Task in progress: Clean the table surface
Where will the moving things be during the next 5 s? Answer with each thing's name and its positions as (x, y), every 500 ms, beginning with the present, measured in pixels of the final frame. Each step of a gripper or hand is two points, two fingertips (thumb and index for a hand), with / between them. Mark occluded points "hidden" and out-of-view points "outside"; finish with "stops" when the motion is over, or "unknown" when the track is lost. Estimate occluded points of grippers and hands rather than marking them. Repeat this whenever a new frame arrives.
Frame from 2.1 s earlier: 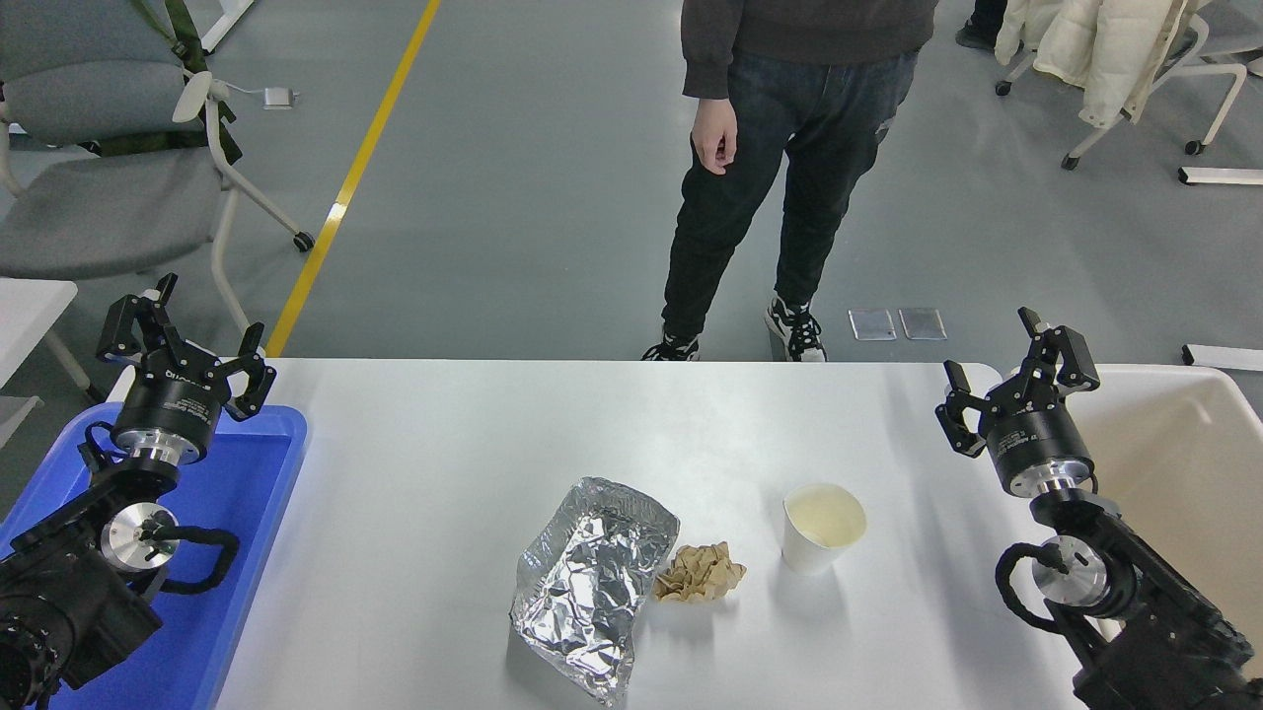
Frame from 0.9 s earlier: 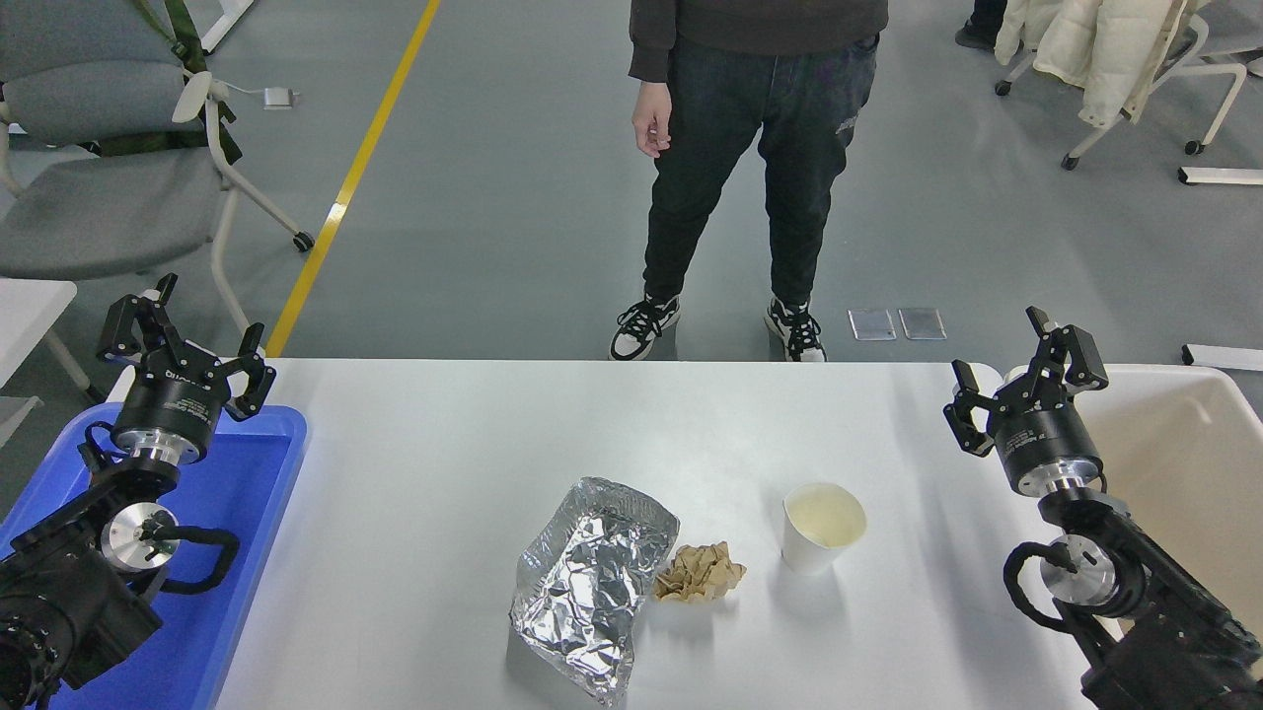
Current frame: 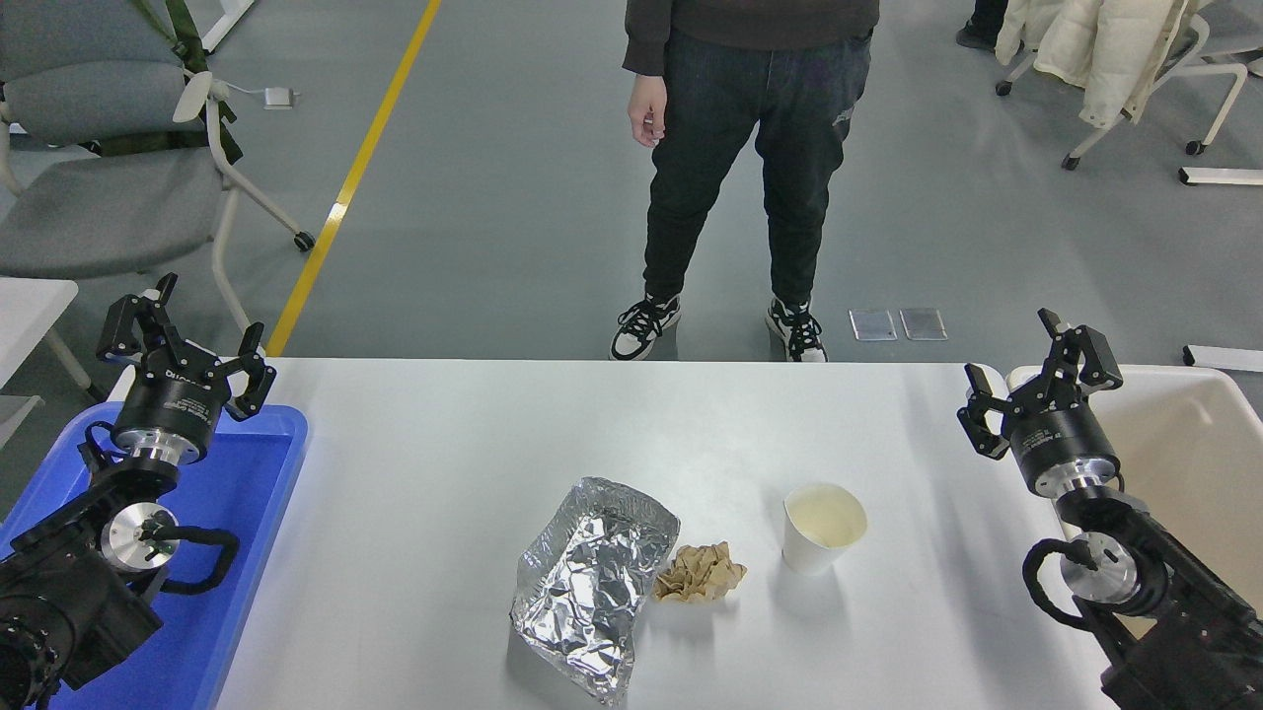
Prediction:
white paper cup: (823, 529) (823, 529) (823, 529) (823, 529) (823, 529) (823, 529) (823, 529) (824, 528) (827, 516) (854, 444) (952, 364)
human hand on the left: (661, 136)/(649, 146) (663, 124)/(652, 136) (657, 97)/(649, 109) (677, 121)/(668, 134) (734, 142)/(723, 157) (758, 141)/(746, 156) (730, 127)/(718, 139) (713, 123)/(701, 135) (703, 127)/(692, 139) (623, 81)/(621, 93) (546, 29)/(549, 40)
human hand on the right: outside outside (975, 79)/(987, 87) outside (893, 118)/(895, 130) (930, 110)/(933, 120) (911, 133)/(917, 143) (891, 135)/(897, 146) (895, 130)/(901, 139) (892, 134)/(900, 144) outside
robot's right gripper: (1050, 310)/(980, 360) (1045, 312)/(976, 363) (970, 269)/(949, 342) (847, 318)/(884, 367) (807, 458)/(868, 447) (835, 523)/(894, 491) (834, 530)/(891, 498) (847, 519)/(847, 519) (840, 510)/(840, 510) (869, 425)/(869, 425) (961, 352)/(961, 352)

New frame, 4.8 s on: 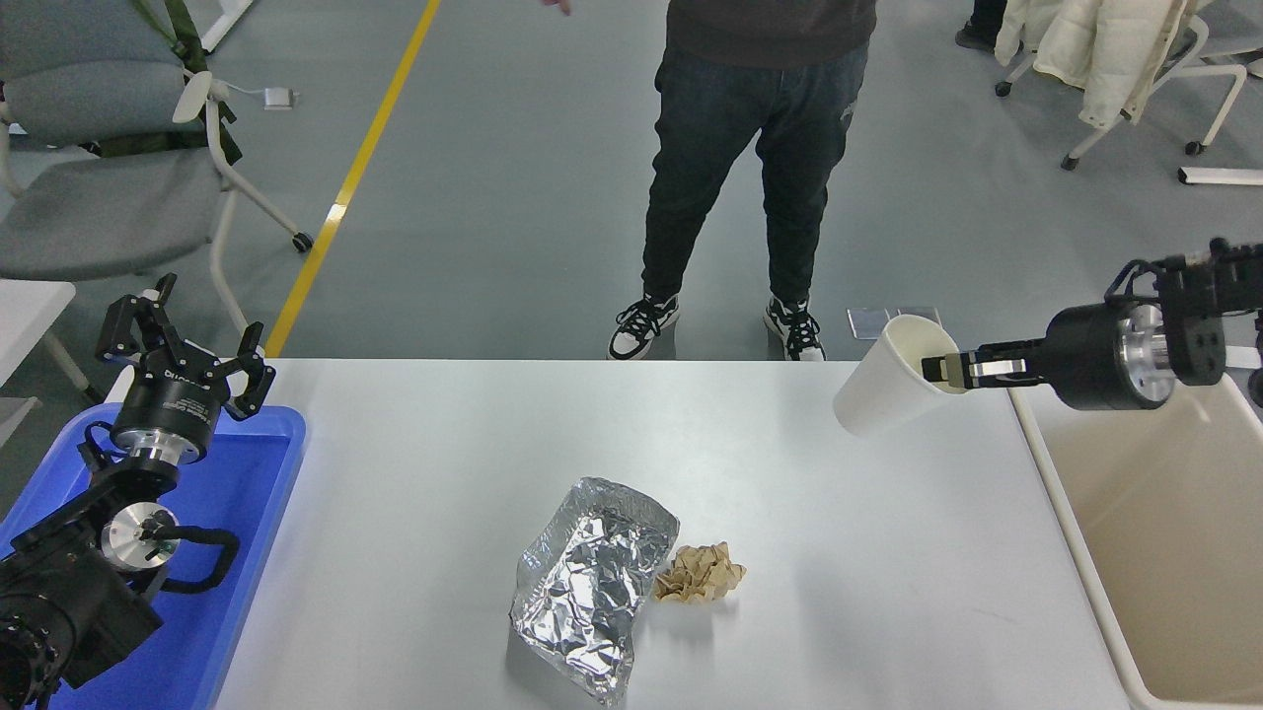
white paper cup: (896, 377) (1046, 343) (1188, 336) (1238, 388) (1233, 468) (1225, 517) (1230, 526) hidden hidden hidden hidden
human hand on the left: (555, 2)/(566, 14) (542, 72)/(530, 84) (835, 97)/(820, 115) outside (902, 8)/(910, 22) outside (555, 20)/(543, 35) (832, 7)/(822, 22) (533, 24)/(513, 35) outside (953, 4)/(961, 18)
human hand on the right: outside (1073, 12)/(1085, 26) (1123, 26)/(1138, 41) outside (912, 4)/(924, 10) outside outside (904, 2)/(916, 8) outside outside (985, 6)/(1020, 8)
robot's right gripper: (926, 366)/(926, 366) (1060, 342)/(1060, 342) (1246, 339)/(1246, 339) outside outside (1259, 534)/(1259, 534) (1243, 514)/outside (1261, 517)/outside outside outside/(1252, 425) (1149, 288)/(1079, 346)

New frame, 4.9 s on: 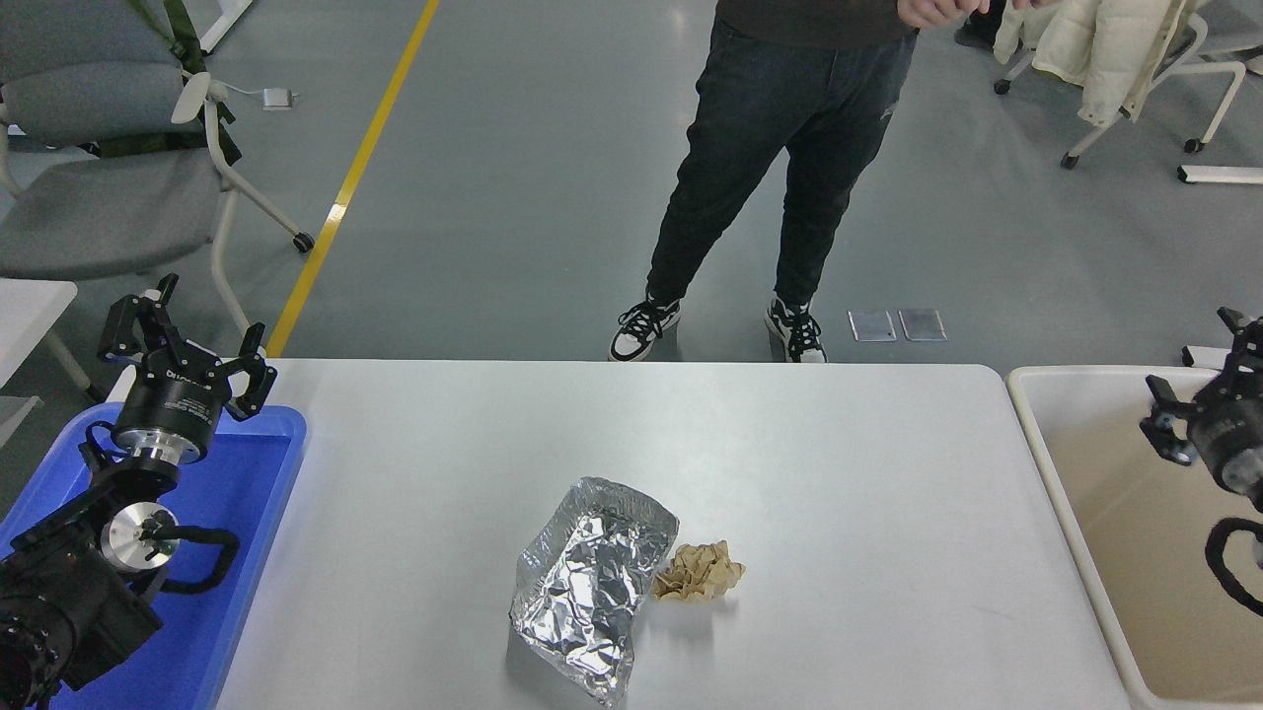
aluminum foil tray: (592, 584) (592, 584) (592, 584) (592, 584) (592, 584) (592, 584) (592, 584) (592, 584) (593, 583) (592, 575) (542, 532)
human hand on the left: (953, 4)/(961, 18) outside outside outside outside (549, 10)/(535, 22) outside outside outside outside outside
human hand on the right: (985, 6)/(1020, 8) outside outside outside outside (643, 8)/(667, 18) outside outside outside outside outside
robot's right gripper: (1200, 294)/(1128, 354) (1051, 293)/(981, 343) (1003, 296)/(941, 349) (891, 281)/(868, 351) (730, 356)/(774, 392) (637, 431)/(699, 412) (617, 499)/(672, 454) (631, 525)/(684, 479) (646, 540)/(671, 518) (657, 521)/(657, 521) (626, 492)/(626, 492)

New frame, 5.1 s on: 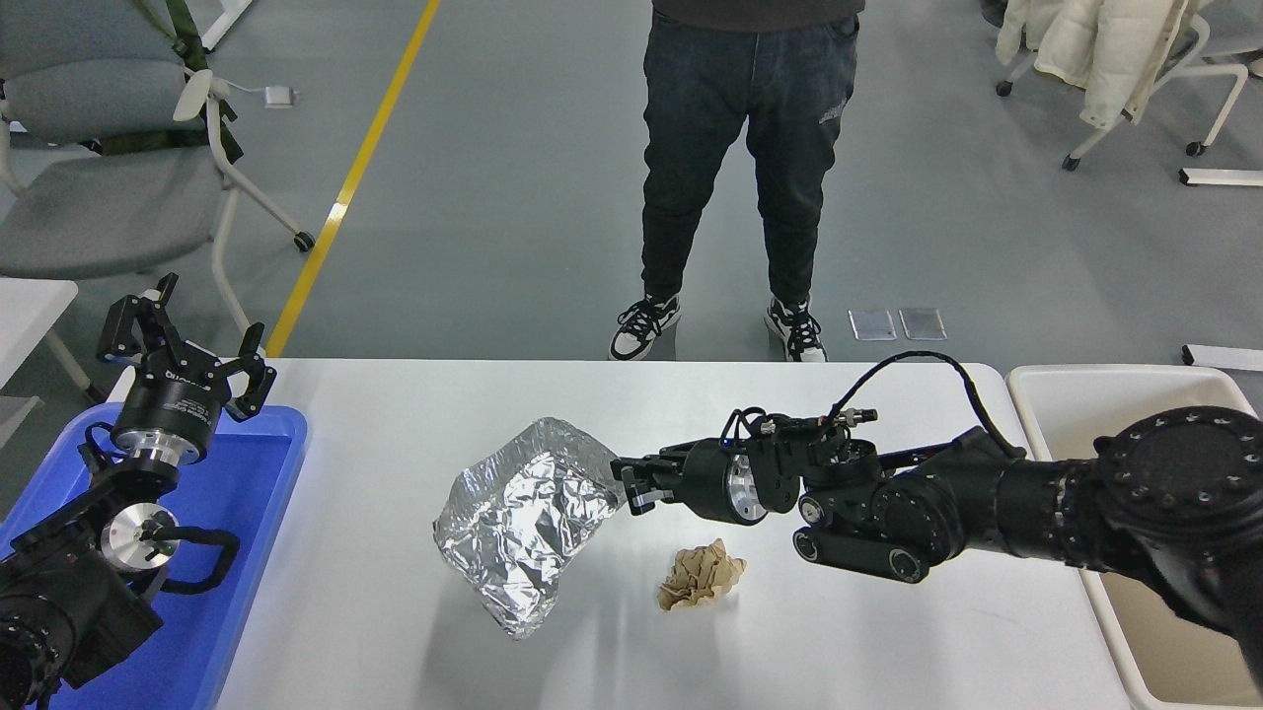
aluminum foil tray: (527, 521) (537, 414) (624, 328) (862, 280) (1156, 296) (1234, 356) (1221, 440) (1198, 503) (1196, 511) (1198, 501) hidden
human hand on the left: outside outside outside outside (590, 45)/(580, 55) (756, 156)/(746, 172) (691, 166)/(681, 182) (527, 164)/(514, 177) (578, 154)/(568, 168) (570, 152)/(560, 166) (617, 128)/(607, 142)
human hand on the right: outside outside outside (697, 34)/(712, 43) (965, 22)/(977, 34) outside outside outside (750, 55)/(752, 67) (795, 63)/(799, 73) (841, 106)/(847, 119)
robot's right gripper: (608, 477)/(608, 477) (612, 365)/(612, 365) (702, 283)/(702, 283) (968, 266)/(968, 266) (1248, 336)/(1248, 336) outside outside (1257, 591)/(1257, 591) (1241, 598)/(1241, 598) (1252, 548)/outside outside

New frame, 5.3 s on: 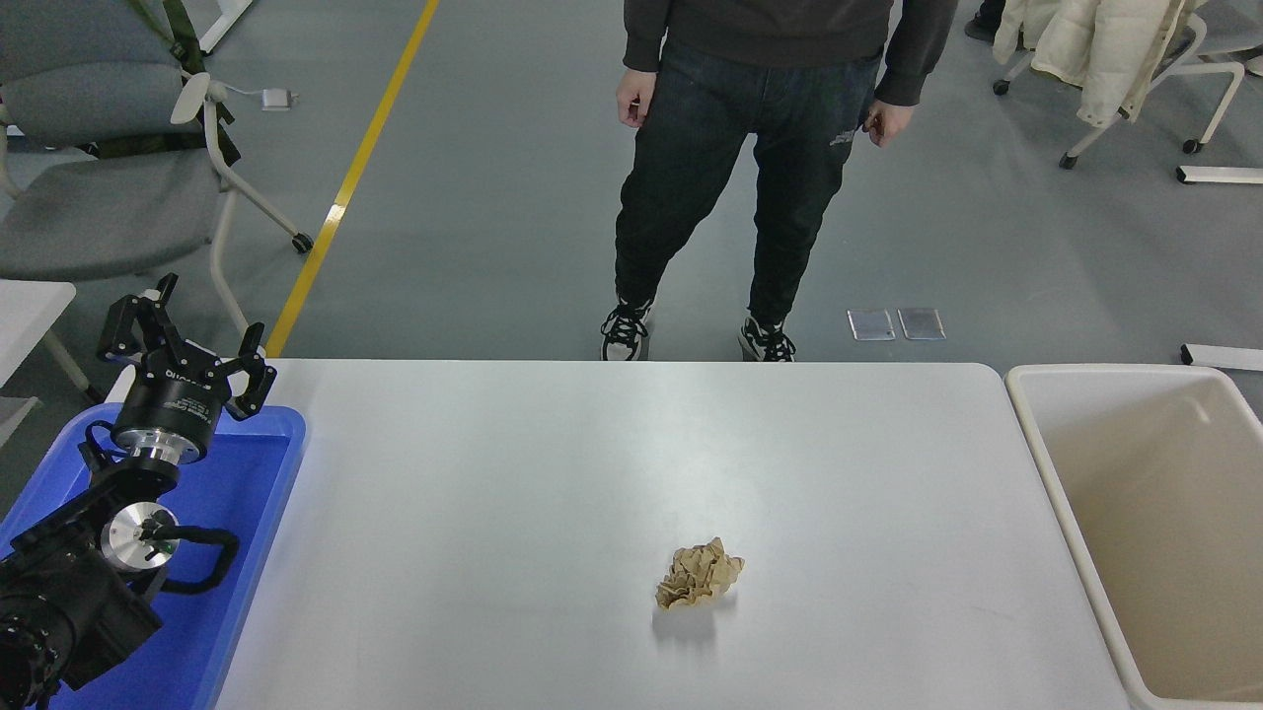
human hand on the left: (645, 114)/(635, 128) (615, 135)/(606, 148) (608, 152)/(599, 166) (618, 153)/(608, 167) (613, 156)/(604, 170) (592, 129)/(581, 142) (564, 77)/(551, 87) outside outside outside outside
human hand on the right: (868, 132)/(876, 146) (826, 143)/(836, 157) (813, 142)/(823, 156) (828, 140)/(837, 155) (819, 141)/(829, 156) (837, 101)/(849, 115) (876, 45)/(890, 59) outside outside outside outside
robot's right gripper: outside outside (1155, 293)/(1068, 340) (1068, 282)/(990, 329) (1031, 285)/(962, 337) (1036, 244)/(986, 314) (927, 297)/(941, 360) (774, 428)/(833, 442) (678, 518)/(747, 503) (659, 575)/(725, 540) (654, 584)/(720, 550)

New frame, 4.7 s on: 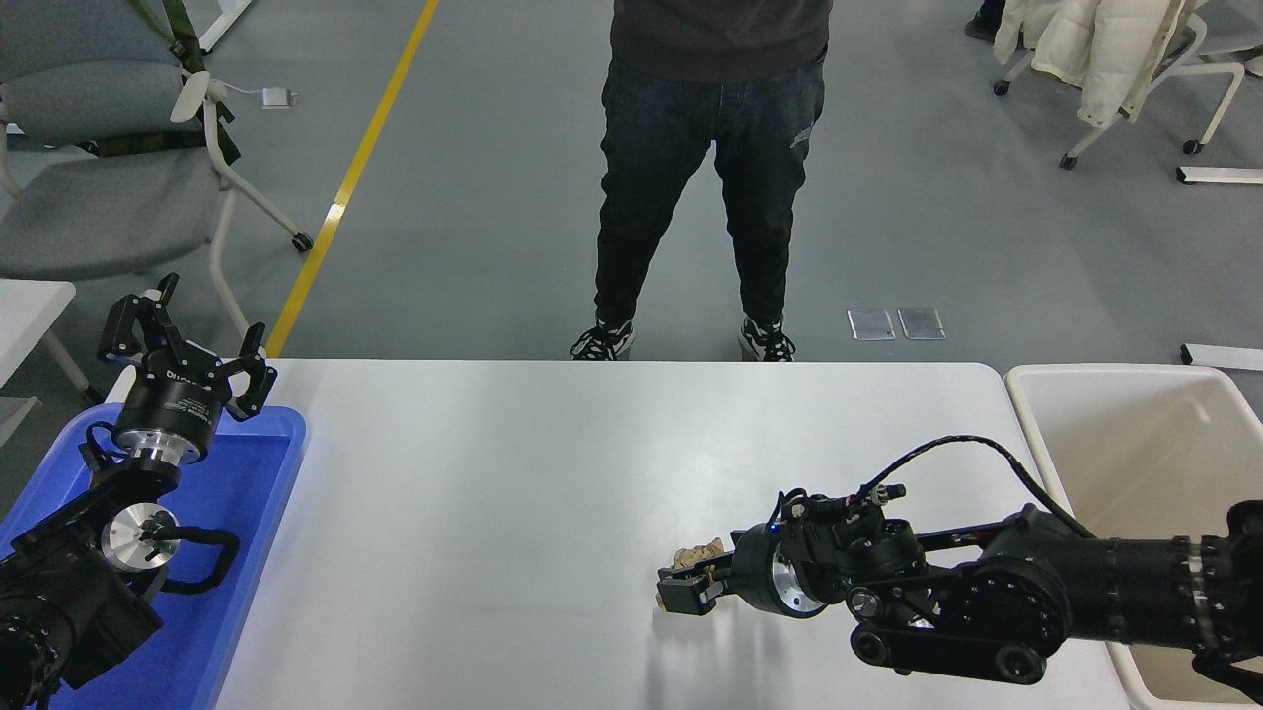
crumpled brown paper: (701, 576) (701, 576) (701, 576) (702, 573) (701, 564) (720, 512) (791, 405) (911, 299) (1214, 311) hidden hidden
robot's right gripper: (655, 584)/(722, 548) (650, 586)/(717, 552) (645, 589)/(710, 557) (662, 578)/(691, 563) (675, 561)/(675, 561) (696, 496)/(696, 496) (772, 388)/(772, 388) (863, 285)/(863, 285) (1193, 276)/(1193, 276) outside outside

